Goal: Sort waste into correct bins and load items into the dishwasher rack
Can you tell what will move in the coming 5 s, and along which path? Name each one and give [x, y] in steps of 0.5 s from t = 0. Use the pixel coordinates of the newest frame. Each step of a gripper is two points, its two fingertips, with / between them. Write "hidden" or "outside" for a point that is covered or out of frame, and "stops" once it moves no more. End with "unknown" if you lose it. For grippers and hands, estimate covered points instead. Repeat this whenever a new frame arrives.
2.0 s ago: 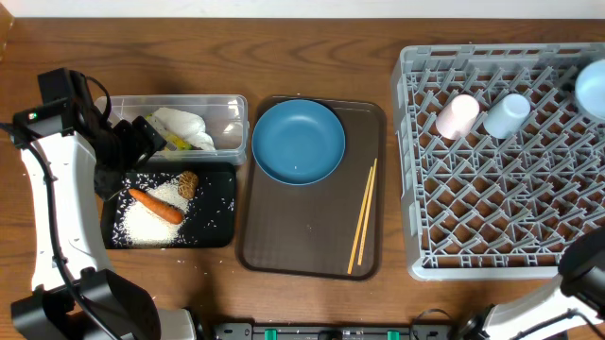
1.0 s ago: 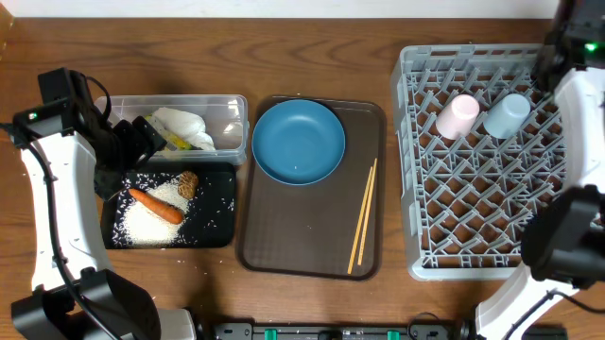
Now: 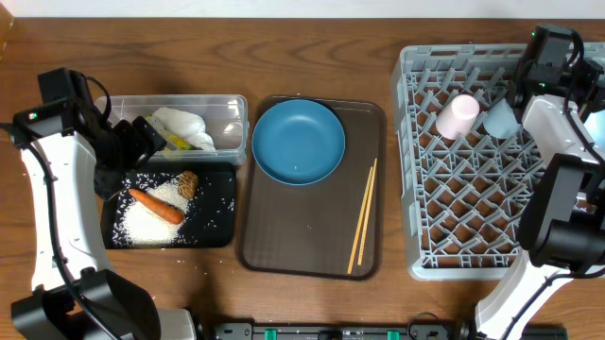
light blue bowl: [602, 125] [603, 126] [603, 126] [603, 127] [600, 127] [596, 127] [586, 127] [563, 130] [559, 131] hidden [557, 133]
robot's right gripper: outside outside outside outside outside [601, 111]/outside [581, 110]/[595, 83] [566, 97]/[583, 68] [569, 77]/[600, 45] [553, 96]/[603, 68] [598, 106]/[598, 106]

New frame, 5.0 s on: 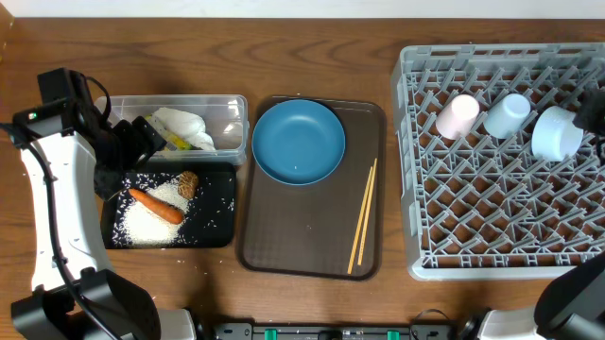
light blue bowl: [557, 133] [555, 133] [557, 133] [556, 133] [544, 129] stops
robot's right gripper: [598, 106]/[598, 106] [564, 118]/[564, 118] [586, 106]/[586, 106] [599, 128]/[599, 128] [560, 129]/[560, 129] [578, 115]/[578, 115] [567, 121]/[567, 121] [574, 110]/[575, 110] [502, 44]/[502, 44] [340, 88]/[353, 83] [323, 119]/[338, 113]

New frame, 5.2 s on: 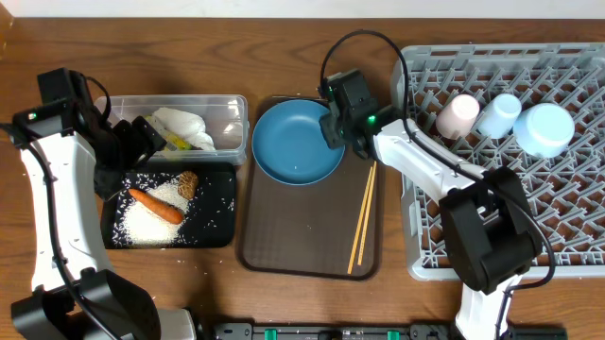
dark blue plate: [298, 142] [298, 142] [299, 148] [300, 157] [301, 156] [301, 156] [301, 156] [301, 157] [316, 158] [372, 141] [429, 134]
robot's right gripper: [327, 128]/[342, 122] [332, 137]/[346, 132] [339, 140]/[339, 140] [337, 137]/[337, 137] [355, 96]/[355, 96] [349, 132]/[366, 128] [336, 157]/[346, 154] [343, 158]/[347, 157] [341, 153]/[341, 153] [377, 118]/[377, 118] [504, 137]/[504, 137]

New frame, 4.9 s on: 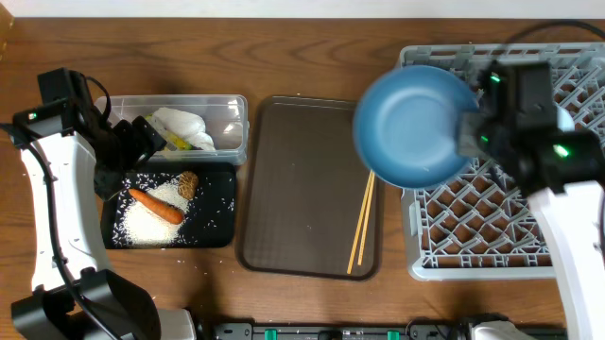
dark blue plate: [417, 127] [479, 165] [510, 180] [518, 169] [514, 156] [513, 153] [527, 149] [538, 149] [545, 151] [550, 156] [550, 169]
robot's right gripper: [478, 128]/[478, 128] [558, 151]/[558, 151] [568, 150]/[568, 150] [575, 136]/[575, 136] [569, 121]/[569, 121] [554, 116]/[554, 116] [572, 111]/[572, 111] [603, 102]/[603, 102] outside [596, 120]/[596, 120] [550, 131]/[550, 131]

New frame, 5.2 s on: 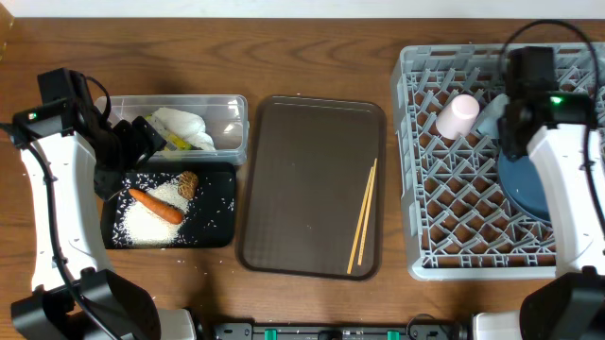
dark blue plate: [550, 174] [550, 174] [550, 174] [555, 174] [536, 159] [509, 141] [483, 130] [472, 134] [475, 138] [480, 140] [493, 147]
robot's right gripper: [534, 139]/[552, 136] [524, 132]/[556, 139] [492, 158]/[517, 162] [502, 166]/[502, 166] [489, 149]/[489, 149] [478, 134]/[478, 134] [460, 128]/[460, 128] [465, 135]/[465, 135] [470, 140]/[470, 140] [478, 137]/[478, 137] [489, 144]/[489, 144]

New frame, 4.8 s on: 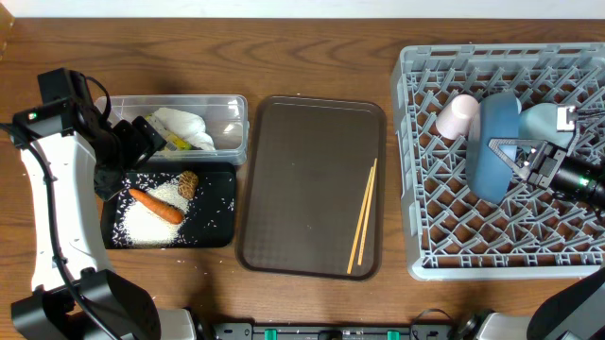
dark blue plate: [493, 147] [493, 145] [507, 142] [518, 145] [522, 161] [523, 187] stops
robot's right gripper: [490, 143]/[490, 143] [490, 143]/[490, 143] [500, 145]/[500, 145] [504, 154]/[504, 154] [513, 166]/[518, 177] [550, 150]/[558, 162] [543, 138]/[559, 141] [432, 115]/[452, 111] [323, 142]/[348, 137] [326, 211]/[350, 203] [334, 232]/[356, 227]

